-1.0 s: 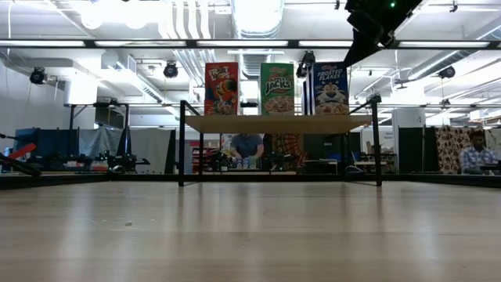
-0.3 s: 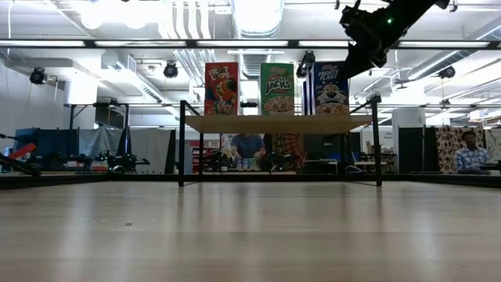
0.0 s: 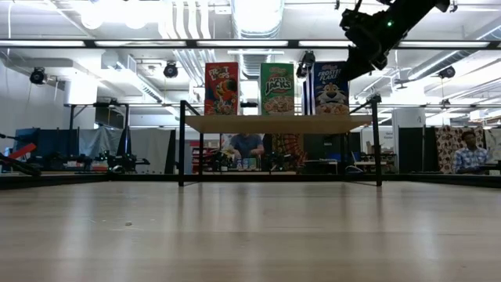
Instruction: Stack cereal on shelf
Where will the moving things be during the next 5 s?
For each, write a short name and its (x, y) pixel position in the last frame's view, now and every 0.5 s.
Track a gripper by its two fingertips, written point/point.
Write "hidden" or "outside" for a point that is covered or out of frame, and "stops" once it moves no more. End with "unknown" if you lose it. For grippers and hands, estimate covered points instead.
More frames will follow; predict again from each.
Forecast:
robot's left gripper: outside outside outside (103, 1)/outside (104, 10)/(102, 8) (107, 23)/(106, 21) (109, 32)/(108, 28) stops
robot's right gripper: (335, 84)/(335, 84) (322, 63)/(322, 63) (337, 45)/(337, 45) (359, 38)/(358, 39) (374, 39)/(374, 39) (397, 25)/(397, 25) (389, 42)/(389, 42) (382, 61)/(382, 61) stops

